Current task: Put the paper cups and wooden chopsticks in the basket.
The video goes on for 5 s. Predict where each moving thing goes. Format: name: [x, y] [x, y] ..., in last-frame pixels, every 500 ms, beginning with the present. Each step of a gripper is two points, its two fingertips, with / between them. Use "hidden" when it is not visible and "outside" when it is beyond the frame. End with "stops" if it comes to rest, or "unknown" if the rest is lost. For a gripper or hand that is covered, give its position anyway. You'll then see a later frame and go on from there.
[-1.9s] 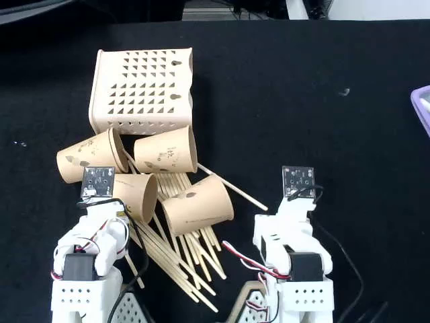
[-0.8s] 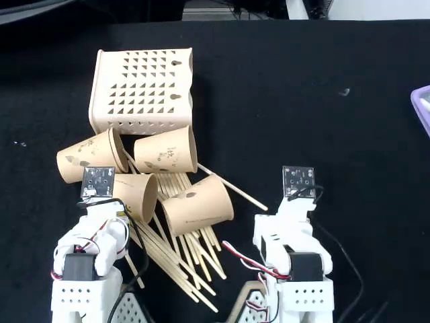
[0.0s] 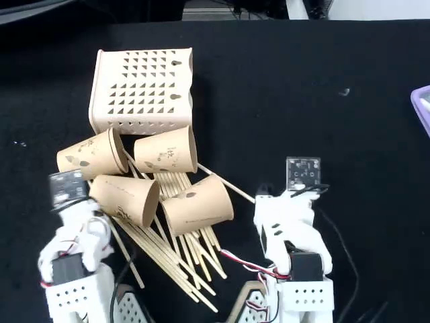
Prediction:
beige plastic basket: [142, 92] [142, 92] [142, 92] [142, 92] [141, 91] [130, 87] [93, 75] [63, 65] [63, 65] [62, 64] [78, 64]
left gripper: [101, 217]/[95, 218] [46, 205]/[39, 209] [5, 122]/[0, 135] [78, 110]/[49, 115] [104, 92]/[79, 91] [82, 80]/[71, 83] [46, 76]/[34, 79] [28, 68]/[14, 72] [73, 48]/[52, 57] [73, 46]/[58, 54] [87, 48]/[76, 55]
right gripper: [265, 185]/[271, 185] [285, 139]/[291, 137] [320, 110]/[357, 101] [266, 118]/[302, 119] [250, 133]/[283, 139] [243, 137]/[274, 141] stops

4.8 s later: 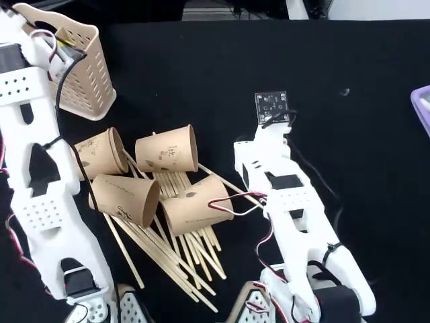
beige plastic basket: [61, 64] [104, 64] [131, 65] [120, 67] [125, 67] [135, 76] [143, 87] [141, 86] [138, 86] stops
brown paper cup: [200, 205] [200, 205] [200, 205] [200, 205] [200, 205] [200, 205] [199, 206] [198, 211] [197, 216] [196, 219] [195, 215]
left gripper: [73, 44]/[62, 52] [108, 52]/[98, 58] [128, 52]/[116, 57] [103, 44]/[84, 52] [101, 55]/[83, 58] [110, 57]/[93, 59] [118, 60]/[98, 65] [103, 99]/[83, 103] [87, 137]/[69, 141] [81, 176]/[66, 179] [92, 191]/[84, 194]
right gripper: [243, 138]/[274, 140] [243, 138]/[274, 140] [243, 138]/[274, 140] [240, 138]/[271, 140] [239, 139]/[269, 140] [239, 139]/[269, 140] [237, 143]/[266, 143] [227, 165]/[251, 159] [217, 187]/[237, 175] [210, 205]/[225, 188] [210, 203]/[225, 184]

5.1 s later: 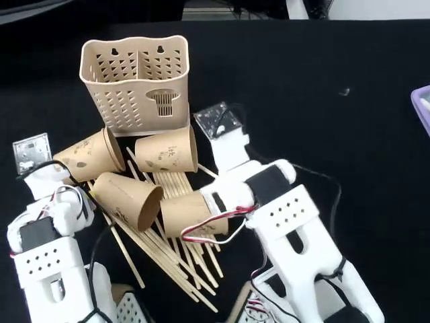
brown paper cup: [195, 213] [188, 203] [183, 200] [179, 196] [193, 202] [192, 198] [188, 198] [193, 196] [233, 190] [251, 198] [264, 155]
brown paper cup: [168, 151] [168, 151] [166, 150] [163, 149] [163, 149] [163, 149] [163, 149] [166, 147] [177, 141] stops
brown paper cup: [128, 200] [128, 200] [127, 196] [125, 193] [126, 195] [126, 195] [126, 195] [129, 194] [142, 188] stops
wooden chopstick: [158, 195] [158, 195] [157, 196] [157, 196] [157, 196] [157, 196] [157, 196] [160, 191] [177, 167] [176, 172] [176, 174]
right gripper: [210, 202]/[225, 183] [202, 201]/[211, 182] [201, 200]/[210, 180] [200, 199]/[210, 179] [241, 201]/[281, 170] [205, 195]/[225, 172] [196, 198]/[209, 175] [196, 199]/[203, 178] [227, 192]/[234, 183] [243, 202]/[251, 192] [259, 159]/[267, 149]

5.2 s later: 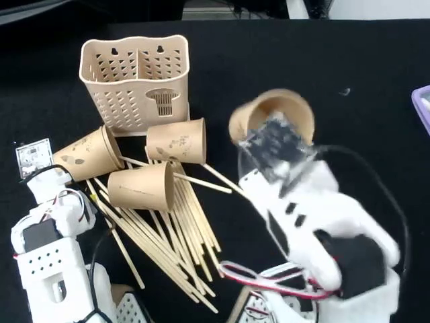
brown paper cup: [271, 124] [193, 24] [173, 51] [162, 67] [160, 70] stops
brown paper cup: [177, 141] [177, 141] [177, 141] [177, 141] [177, 141] [177, 141] [177, 141] [184, 142] [245, 147] [268, 144] [249, 74]
right gripper: [267, 128]/[277, 118] [187, 27]/[196, 19] [168, 49]/[177, 42] [155, 53]/[173, 45] [169, 70]/[197, 55] [182, 123]/[208, 104] [181, 148]/[198, 128] [193, 145]/[200, 130] [241, 149]/[248, 141] [262, 147]/[270, 140] [238, 81]/[247, 74]

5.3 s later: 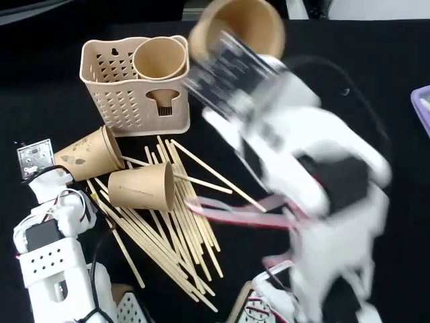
brown paper cup: [237, 32] [158, 39] [160, 50] hidden hidden hidden [159, 64] stops
brown paper cup: [142, 187] [142, 187] [142, 187] [142, 187] [142, 186] [140, 184] [169, 169] [219, 114] [205, 48] [170, 32] [166, 42]
wooden chopstick: [176, 174] [176, 174] [176, 174] [176, 174] [176, 174] [177, 173] [179, 168] [183, 161] stops
left gripper: [95, 196]/[88, 199] [95, 196]/[88, 199] [95, 196]/[88, 199] [95, 196]/[88, 199] [95, 196]/[88, 199] [95, 196]/[88, 199] [95, 196]/[88, 199] [95, 196]/[88, 198] [95, 195]/[88, 198] [94, 191]/[86, 194] [93, 181]/[81, 186]
right gripper: [223, 42]/[232, 35] [146, 46]/[155, 38] [148, 57]/[159, 47] [139, 63]/[169, 41] [143, 104]/[166, 83] [149, 154]/[160, 135] [175, 171]/[179, 157] [209, 119]/[217, 110] [191, 57]/[200, 48] [169, 39]/[180, 29] [195, 50]/[212, 36]

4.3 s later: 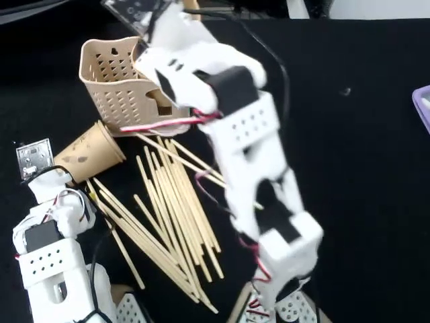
brown paper cup: [172, 28] [168, 38] [163, 48] [159, 57] stops
double-rimmed brown paper cup: [90, 153] [90, 153] [90, 153] [90, 153] [90, 153] [90, 153] [86, 149] [67, 157] [60, 159] [51, 158] [42, 157]
left gripper: [95, 195]/[88, 198] [94, 185]/[83, 189] [92, 175]/[78, 181] [91, 166]/[73, 172] [124, 145]/[84, 149] [132, 141]/[91, 138] [112, 132]/[79, 132] [77, 148]/[48, 145] [73, 146]/[52, 147] [66, 143]/[54, 145] [51, 143]/[43, 144]
right gripper: [159, 35]/[167, 27] [184, 46]/[199, 33] [210, 57]/[231, 39] [236, 67]/[263, 46] [250, 151]/[286, 141] [242, 178]/[267, 174] stops

